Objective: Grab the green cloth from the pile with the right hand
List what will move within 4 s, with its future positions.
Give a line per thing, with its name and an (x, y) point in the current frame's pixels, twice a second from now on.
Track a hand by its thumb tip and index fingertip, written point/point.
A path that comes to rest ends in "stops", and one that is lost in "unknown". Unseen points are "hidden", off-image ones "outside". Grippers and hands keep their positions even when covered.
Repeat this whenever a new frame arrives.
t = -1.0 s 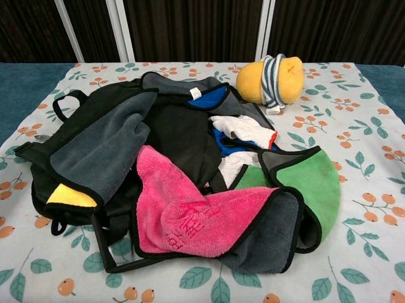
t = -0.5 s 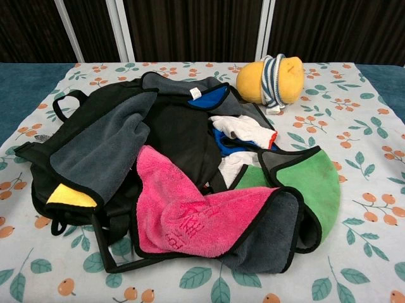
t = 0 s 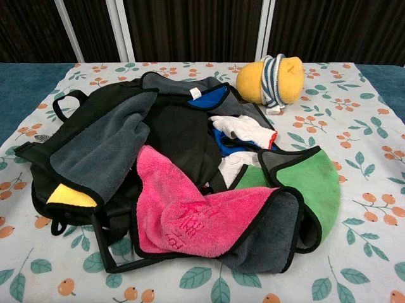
green cloth: (296, 191) (296, 191) (296, 191) (296, 191) (296, 191) (298, 194) (298, 184) (303, 151) (316, 68)
right robot hand: outside outside (358, 151)/(314, 89) (336, 163)/(295, 105) (322, 179)/(283, 125) (320, 186)/(289, 151) (316, 168)/(300, 147) (323, 128)/(309, 105) (344, 34)/(329, 9)

